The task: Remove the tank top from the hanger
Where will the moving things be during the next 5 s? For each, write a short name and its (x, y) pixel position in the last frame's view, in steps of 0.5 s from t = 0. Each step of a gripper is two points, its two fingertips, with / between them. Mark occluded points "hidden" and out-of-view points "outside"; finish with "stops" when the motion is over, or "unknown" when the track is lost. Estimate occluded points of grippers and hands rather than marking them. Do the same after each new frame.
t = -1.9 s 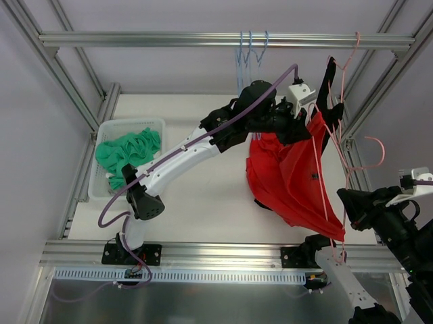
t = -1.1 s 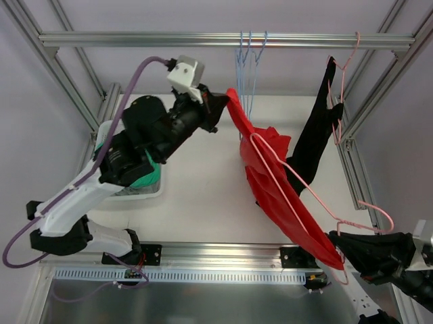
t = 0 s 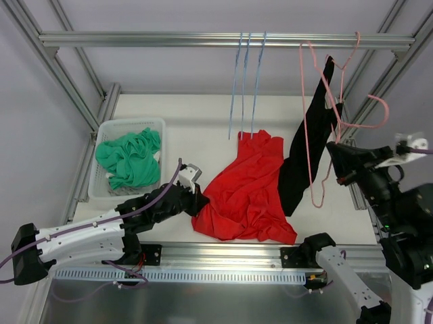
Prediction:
red tank top: (247, 193) (246, 193) (246, 193) (246, 193) (222, 185) (180, 158) (134, 126) (133, 145) (131, 150) stops
pink wire hanger: (328, 124) (305, 95) (289, 85) stops
robot's left gripper: (208, 198)/(209, 199) (198, 190)/(218, 201) (217, 188)/(238, 201) (239, 191)/(259, 203) (227, 192)/(228, 192) (161, 121)/(162, 120) (98, 86)/(99, 86) (128, 139)/(129, 139) (132, 159)/(143, 150) (132, 156)/(155, 152) (134, 174)/(157, 175)
robot's right gripper: (329, 141)/(329, 141) (307, 94)/(307, 94) (289, 85)/(289, 85) (306, 136)/(336, 135) (312, 172)/(341, 165) (305, 174)/(333, 168) (300, 170)/(326, 162) (295, 163)/(321, 156) (320, 114)/(352, 115) (326, 86)/(354, 84) (334, 83)/(336, 83)

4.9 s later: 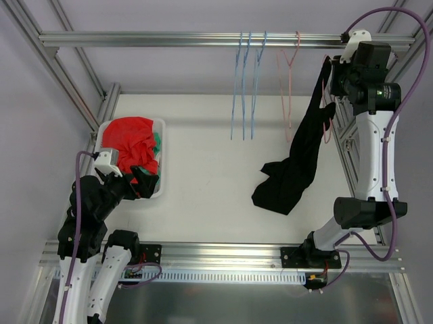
black tank top: (298, 153) (295, 151) (296, 142) (296, 171) (300, 195) (302, 203) (289, 203) (272, 214) (263, 219) stops
pink wire hanger: (333, 87) (327, 84) (331, 89) (330, 163) (344, 197) (348, 207) (329, 218) (277, 163) (302, 110) (332, 135) (325, 89)
robot's left gripper: (134, 174)/(157, 175) (135, 174)/(158, 175) (139, 174)/(162, 177) (189, 137)/(210, 150) (302, 130)/(321, 156) (321, 149)/(322, 151) (257, 143)/(258, 143) (214, 175)/(214, 176) (220, 214)/(220, 215) (195, 190)/(215, 203) (192, 191)/(213, 205)
robot's right gripper: (333, 84)/(336, 83) (330, 79)/(330, 79) (334, 79)/(334, 79) (336, 156)/(336, 156) (351, 208)/(351, 208) (359, 214)/(359, 214) (335, 219)/(335, 219) (296, 192)/(296, 192) (301, 123)/(301, 123) (353, 147)/(353, 147) (331, 80)/(331, 80)

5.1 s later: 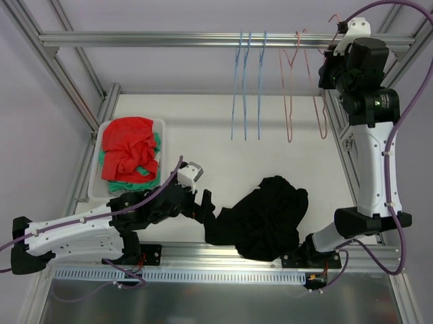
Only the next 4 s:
black tank top: (260, 220) (260, 220) (259, 220) (239, 205) (160, 140) (122, 143) (133, 155) stops
pink wire hanger: (320, 77) (316, 82) (314, 86) (317, 86) (310, 86) (315, 86) (311, 86) stops
robot's left gripper: (193, 193)/(214, 206) (227, 194)/(247, 209) (257, 206)/(275, 222) (244, 198)/(245, 198) (139, 112)/(140, 112) (117, 118)/(118, 118) (135, 163)/(136, 162) (110, 140)/(134, 129) (99, 185)/(128, 181)
robot's right gripper: (323, 70)/(323, 70) (316, 83)/(322, 83) (324, 120)/(355, 122) (318, 162)/(350, 154) (313, 162)/(343, 155) (304, 162)/(331, 152) (288, 171)/(307, 162) (291, 169)/(312, 163) (311, 178)/(341, 178)

